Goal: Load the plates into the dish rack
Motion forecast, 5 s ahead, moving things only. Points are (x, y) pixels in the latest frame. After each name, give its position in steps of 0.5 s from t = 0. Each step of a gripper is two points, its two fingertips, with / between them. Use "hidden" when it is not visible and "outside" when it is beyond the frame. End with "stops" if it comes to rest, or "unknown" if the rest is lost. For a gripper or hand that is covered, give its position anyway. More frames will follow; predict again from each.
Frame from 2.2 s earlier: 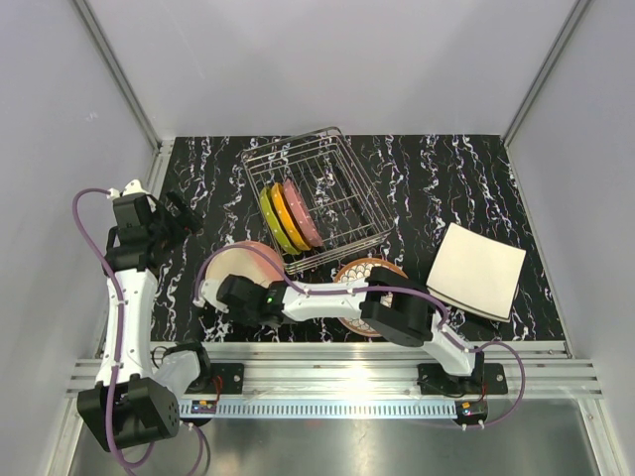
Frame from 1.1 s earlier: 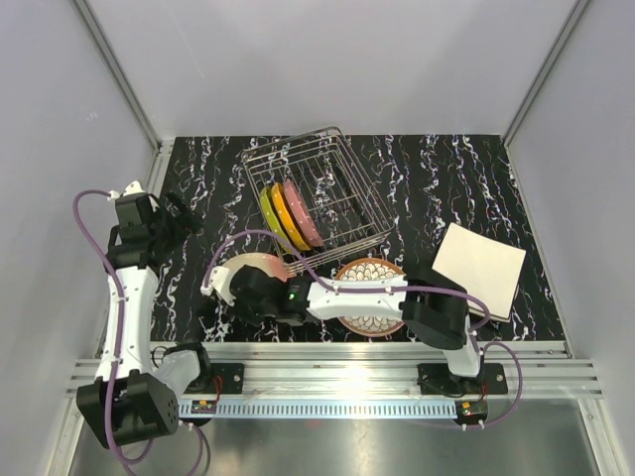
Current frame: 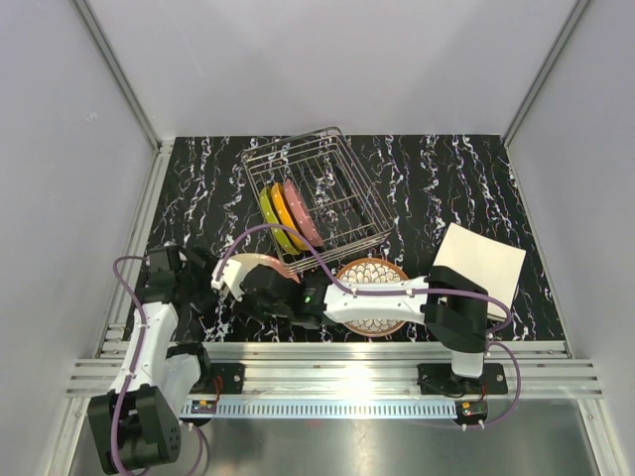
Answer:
cream and pink plate: (260, 282) (259, 280) (255, 279) (254, 281) (252, 284) (252, 278) (251, 245) (252, 209) (246, 197) (240, 210) (247, 211)
robot's left gripper: (218, 293)/(234, 268) (229, 270)/(231, 266) (224, 268)/(226, 265) (223, 271)/(224, 268) (221, 268)/(223, 265) (211, 258)/(229, 235) (173, 206)/(199, 187) (156, 231)/(188, 211) (167, 233)/(198, 214) stops
robot's right gripper: (241, 302)/(241, 302) (241, 300)/(241, 300) (239, 306)/(254, 280) (245, 316)/(260, 288) (255, 304)/(261, 294) (263, 297)/(265, 293) (260, 272)/(263, 268) (270, 222)/(274, 218) (258, 221)/(262, 218) (248, 229)/(252, 225) (254, 226)/(257, 223)

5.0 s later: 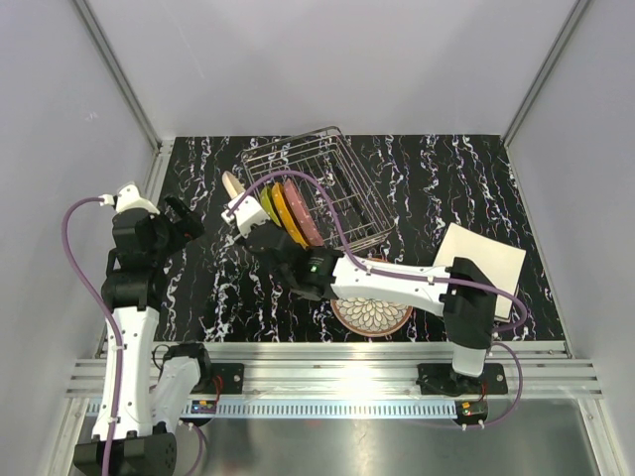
cream and pink plate: (248, 211) (252, 208) (261, 204) (263, 205) (265, 206) (267, 207) (271, 213) (273, 218) (267, 222) stops
green dotted plate: (279, 220) (281, 219) (281, 219) hidden hidden hidden (292, 214) (292, 214) (291, 218) stops
robot's right gripper: (254, 226)/(258, 223) (258, 223)/(262, 220) (264, 217)/(268, 214) (265, 219)/(269, 217) (267, 217)/(271, 215) (267, 218)/(271, 216) (270, 220)/(274, 218) (275, 228)/(279, 226) (272, 234)/(276, 231) stops

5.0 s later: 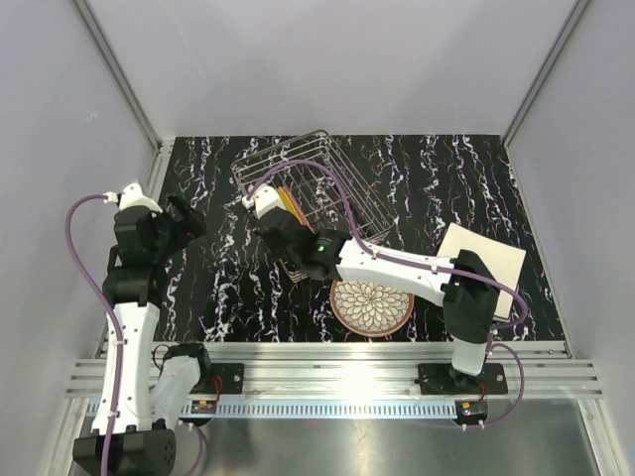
cream and pink plate: (269, 222) (266, 220) (262, 219) (252, 211) (249, 210) (255, 217) (254, 216) (257, 219) (263, 228) (267, 234) (267, 234)
green dotted plate: (292, 221) hidden hidden (278, 231) hidden hidden hidden hidden hidden hidden hidden
orange dotted plate: (299, 219) hidden hidden hidden hidden hidden hidden hidden hidden (288, 226) (288, 226)
robot's right gripper: (272, 234)/(276, 232) (272, 234)/(276, 232) (271, 234)/(275, 231) (251, 223)/(255, 219) (254, 225)/(258, 222) (261, 233)/(265, 229) (260, 231)/(263, 228) (262, 235)/(266, 232) (267, 241)/(270, 239) (263, 256)/(274, 246) (251, 260)/(276, 240)

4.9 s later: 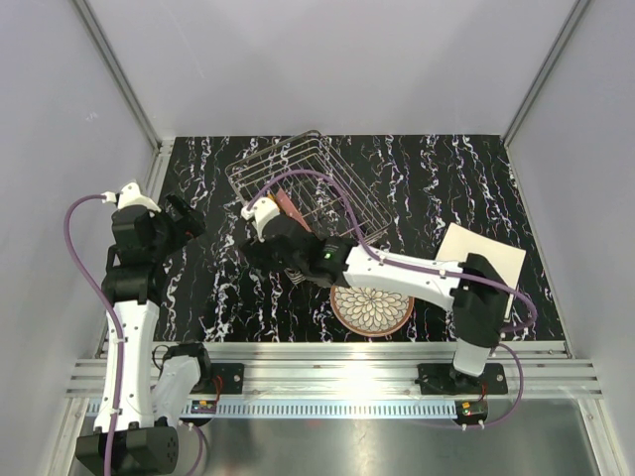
cream and pink plate: (267, 234) (267, 234) (267, 234) (267, 234) (265, 234) (228, 232) (209, 232) stops
wire dish rack: (309, 205) (309, 205) (309, 205) (308, 205) (306, 205) (277, 209) (266, 211) stops
green dotted plate: hidden hidden (278, 231) (278, 231) (275, 232) (237, 232) (219, 232) stops
orange dotted plate: (288, 226) (288, 226) (288, 226) (288, 226) (285, 226) (249, 227) (231, 229) stops
pink dotted plate: (299, 220) (299, 220) (299, 220) (299, 220) (295, 220) (261, 223) (245, 226) stops
robot's left gripper: (170, 232)/(201, 214) (171, 233)/(202, 215) (171, 233)/(202, 215) (172, 234)/(202, 216) (173, 233)/(204, 216) (172, 234)/(202, 216) (163, 235)/(195, 216) stops
robot's right gripper: (252, 262)/(274, 243) (270, 244)/(291, 229) (368, 205)/(396, 204) (366, 214)/(393, 215) (366, 217)/(388, 218) (329, 238)/(350, 234) (323, 240)/(346, 233) (353, 277)/(369, 271) (332, 326)/(348, 315) (338, 328)/(350, 321) (344, 321)/(345, 320)

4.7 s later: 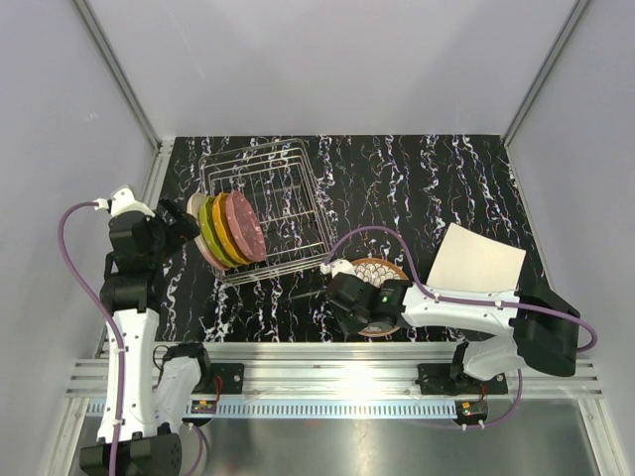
robot's left gripper: (161, 236)/(192, 217) (161, 236)/(192, 217) (161, 236)/(192, 217) (161, 236)/(192, 217) (161, 236)/(192, 217) (161, 236)/(192, 217) (161, 236)/(192, 217) (182, 233)/(213, 219) (245, 263)/(271, 254) (297, 284)/(326, 280) (320, 287)/(347, 284)
robot's right gripper: (341, 326)/(349, 321) (343, 319)/(343, 319) (336, 316)/(336, 316) (331, 322)/(353, 310) (338, 325)/(355, 316) (337, 315)/(337, 315) stops

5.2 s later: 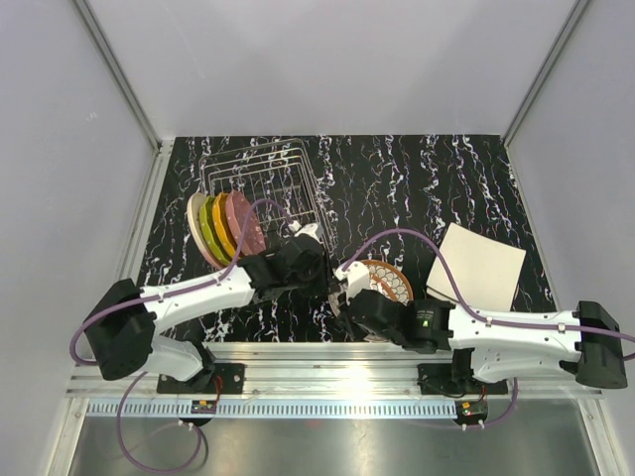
brown-rimmed floral plate: (363, 301) (363, 301) (358, 302) (359, 302) (363, 300) (366, 299) (362, 293) (345, 268) (306, 234) (269, 204) (254, 199)
robot's left gripper: (330, 288)/(339, 287) (332, 287)/(334, 287) (328, 285)/(329, 285) (327, 284)/(328, 284) (329, 280)/(335, 280) (318, 247)/(352, 249) (249, 185)/(287, 188) (200, 216)/(244, 215) (159, 224)/(203, 213) stops
robot's right gripper: (339, 319)/(339, 319) (337, 321)/(339, 320) (330, 330)/(349, 317) (333, 330)/(345, 323) (338, 325)/(344, 321) (347, 320)/(350, 318) (347, 306)/(349, 305) (336, 264)/(338, 263) (290, 190)/(291, 190) (256, 189)/(256, 189) (246, 184)/(247, 184)

